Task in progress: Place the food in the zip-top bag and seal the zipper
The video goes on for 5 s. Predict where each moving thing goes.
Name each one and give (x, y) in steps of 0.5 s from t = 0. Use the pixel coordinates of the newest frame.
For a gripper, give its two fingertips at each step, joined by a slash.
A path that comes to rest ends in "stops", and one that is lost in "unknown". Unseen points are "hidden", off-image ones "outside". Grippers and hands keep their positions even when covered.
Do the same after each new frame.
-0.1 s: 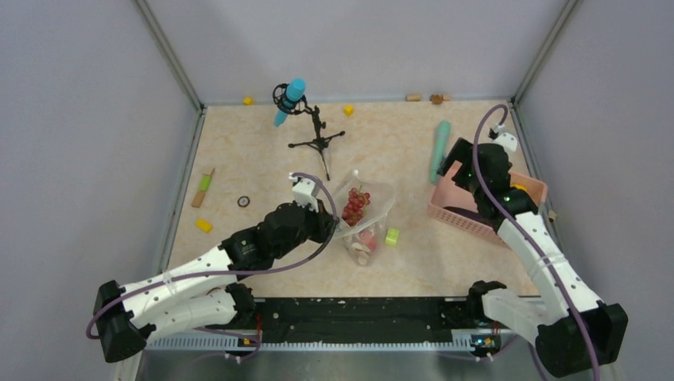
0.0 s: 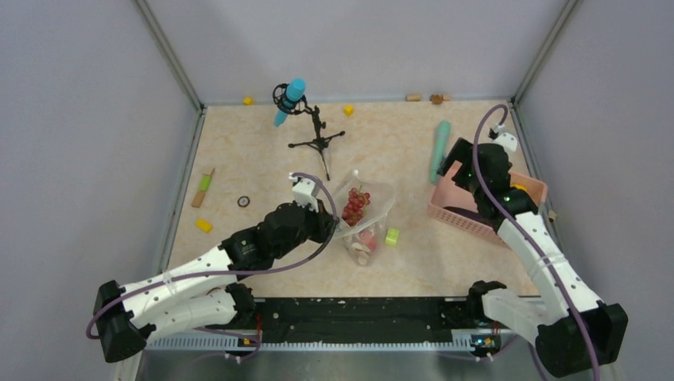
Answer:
right gripper: (439, 174)/(459, 186) (443, 175)/(463, 188) (447, 176)/(467, 189) (451, 177)/(471, 190) (455, 179)/(476, 192) (459, 180)/(480, 193) (463, 181)/(484, 194) (467, 182)/(488, 196) (469, 184)/(490, 197) (450, 197)/(474, 205) (439, 212)/(462, 209)

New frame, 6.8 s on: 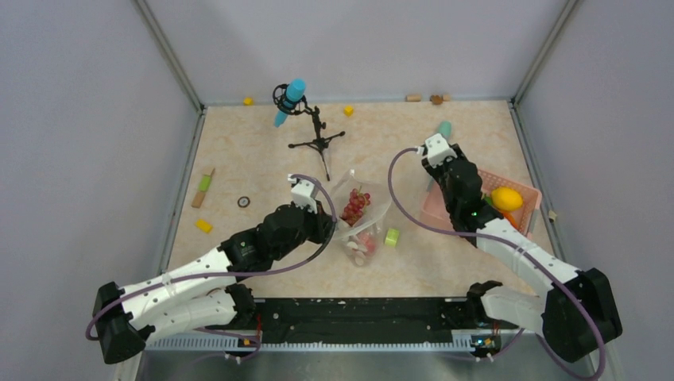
purple eggplant: (432, 170) (392, 151) (358, 181) (356, 194) (356, 204) (359, 213) (359, 214) (361, 216) stops
right gripper: (424, 168)/(439, 162) (385, 157)/(402, 145) (353, 192)/(362, 166) (349, 202)/(360, 183) (347, 207)/(361, 195) (351, 212)/(365, 202) (347, 214)/(364, 203) (372, 212)/(377, 189) (459, 200)/(480, 195) (488, 198)/(513, 198) (490, 200)/(513, 201)

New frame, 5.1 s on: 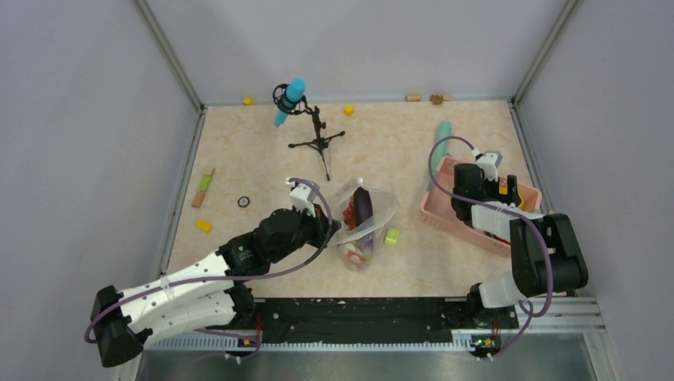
yellow lemon: (508, 197) (509, 195) (506, 191) (500, 187) (494, 183) (489, 179) (483, 176) (475, 190) (467, 202) (467, 199) (466, 188)
green chili pepper: (488, 215) (489, 216) (489, 216) (482, 213) (475, 210) (468, 207) (462, 204) (454, 212) (448, 219) stops
right gripper: (491, 200)/(513, 201) (495, 198)/(514, 198) (494, 194)/(513, 193) (486, 195)/(506, 194) (479, 196)/(498, 195) (471, 198)/(491, 197) (464, 199)/(484, 198) (460, 198)/(482, 204) (456, 198)/(479, 210) (454, 200)/(476, 209) (454, 195)/(474, 196)

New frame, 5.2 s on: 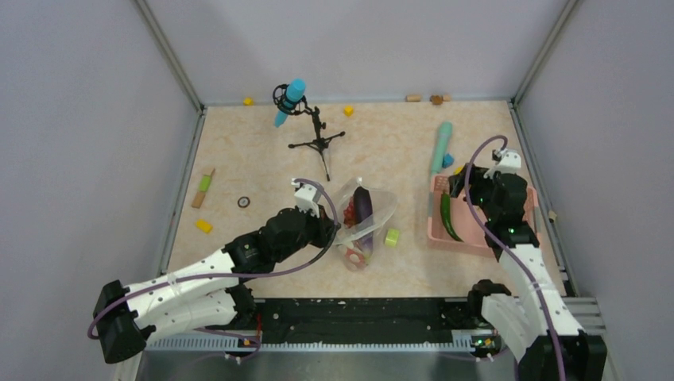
yellow lemon: (463, 177) (403, 191) (351, 202) (348, 208) (337, 209) stops
green chili pepper: (448, 216) (448, 216) (448, 216) (448, 216) hidden (448, 216) (448, 216) (446, 216) (447, 196) (410, 187) (343, 206)
right gripper: (451, 188)/(470, 181) (396, 207)/(411, 187) (349, 223)/(361, 191) (349, 220)/(359, 192) (369, 224)/(357, 200) (419, 202)/(433, 198) (440, 198)/(462, 202) (441, 204)/(455, 206) (445, 193)/(448, 185) (410, 193)/(409, 177) (341, 212)/(344, 199)

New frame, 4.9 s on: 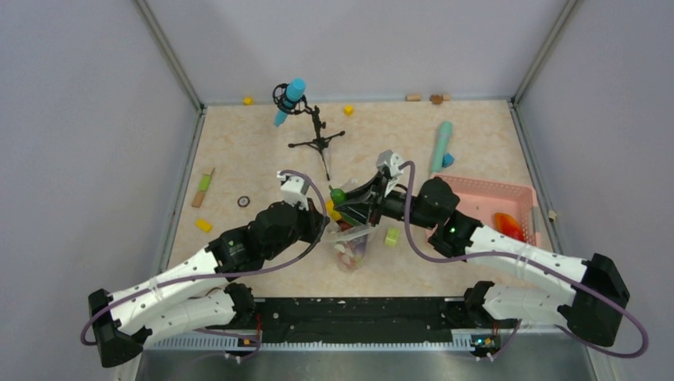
right gripper: (342, 212)/(344, 199) (337, 213)/(342, 202) (333, 215)/(341, 205) (344, 216)/(353, 207) (361, 216)/(371, 208) (378, 216)/(389, 210) (395, 217)/(407, 211) (411, 217)/(425, 212) (428, 217)/(443, 214) (445, 217)/(461, 215) (462, 217)/(479, 217)

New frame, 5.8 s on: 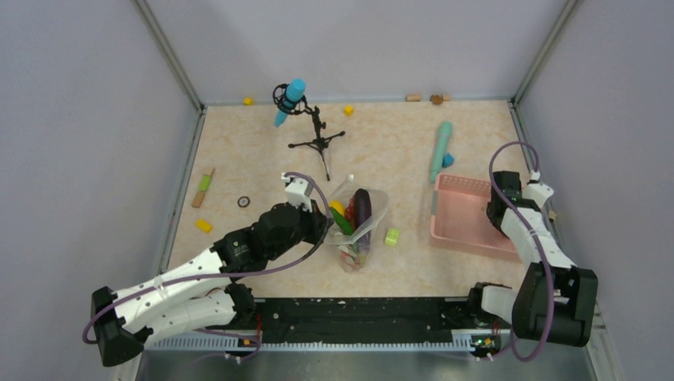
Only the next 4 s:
red-orange mango: hidden hidden (509, 226) hidden hidden hidden hidden (469, 177) (416, 190)
right gripper: (491, 218)/(510, 219) (482, 212)/(504, 223) (485, 211)/(508, 225) (485, 208)/(506, 225) (486, 209)/(504, 226) (486, 209)/(503, 224) (481, 206)/(498, 216) (463, 193)/(482, 193) (408, 204)/(428, 193)

